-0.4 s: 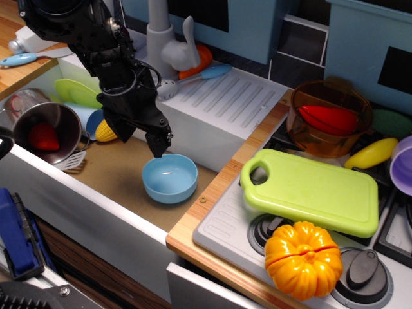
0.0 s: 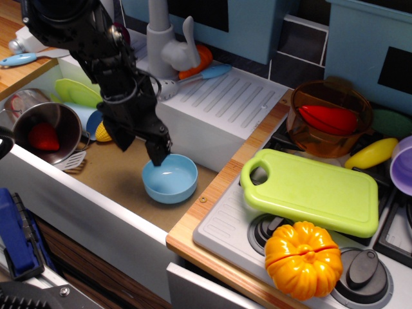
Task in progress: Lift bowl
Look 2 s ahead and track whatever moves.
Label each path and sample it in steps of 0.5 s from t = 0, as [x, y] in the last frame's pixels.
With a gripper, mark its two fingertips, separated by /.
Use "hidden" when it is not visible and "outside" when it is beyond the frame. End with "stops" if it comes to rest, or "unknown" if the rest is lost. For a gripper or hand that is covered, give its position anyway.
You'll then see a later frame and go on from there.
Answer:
light blue bowl: [170, 178] [170, 178] [170, 178] [169, 172] [171, 153]
black robot gripper: [124, 151]/[157, 165] [125, 165]/[158, 178] [135, 176]/[155, 185] [139, 169]/[149, 173] [141, 149]/[149, 152]

